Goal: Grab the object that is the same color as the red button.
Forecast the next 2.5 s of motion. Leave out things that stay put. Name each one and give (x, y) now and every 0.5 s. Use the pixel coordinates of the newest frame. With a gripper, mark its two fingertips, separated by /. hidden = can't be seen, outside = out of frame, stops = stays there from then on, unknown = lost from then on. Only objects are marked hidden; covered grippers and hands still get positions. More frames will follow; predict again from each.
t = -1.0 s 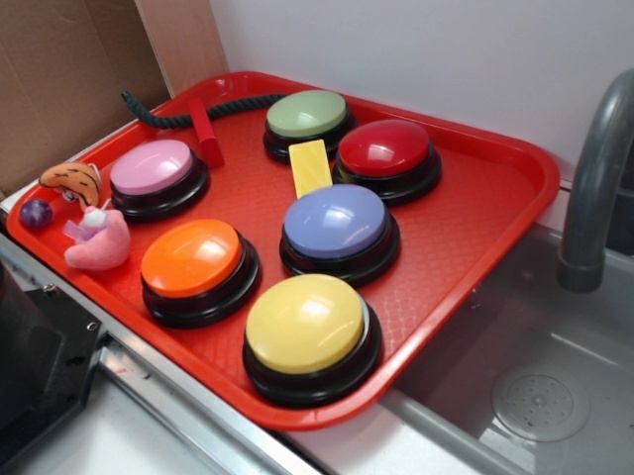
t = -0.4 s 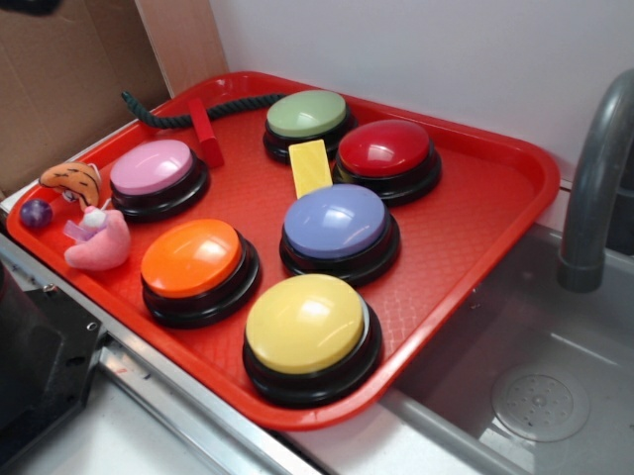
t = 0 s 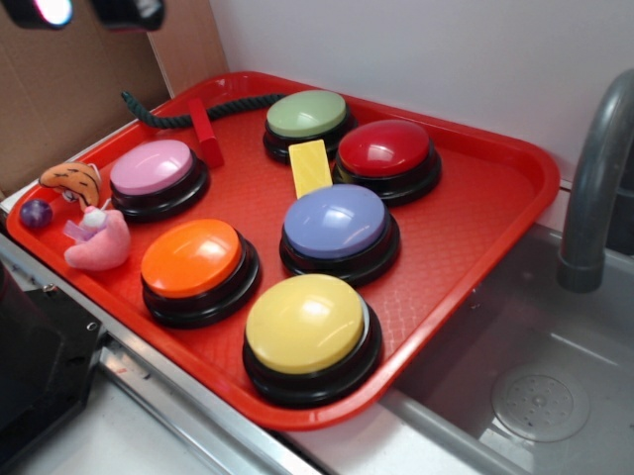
robot's right gripper: (71, 30)/(145, 30) (132, 72)/(204, 53) (143, 102)/(207, 78) (167, 133)/(224, 109) (192, 140)/(231, 124) (201, 136)/(232, 126)

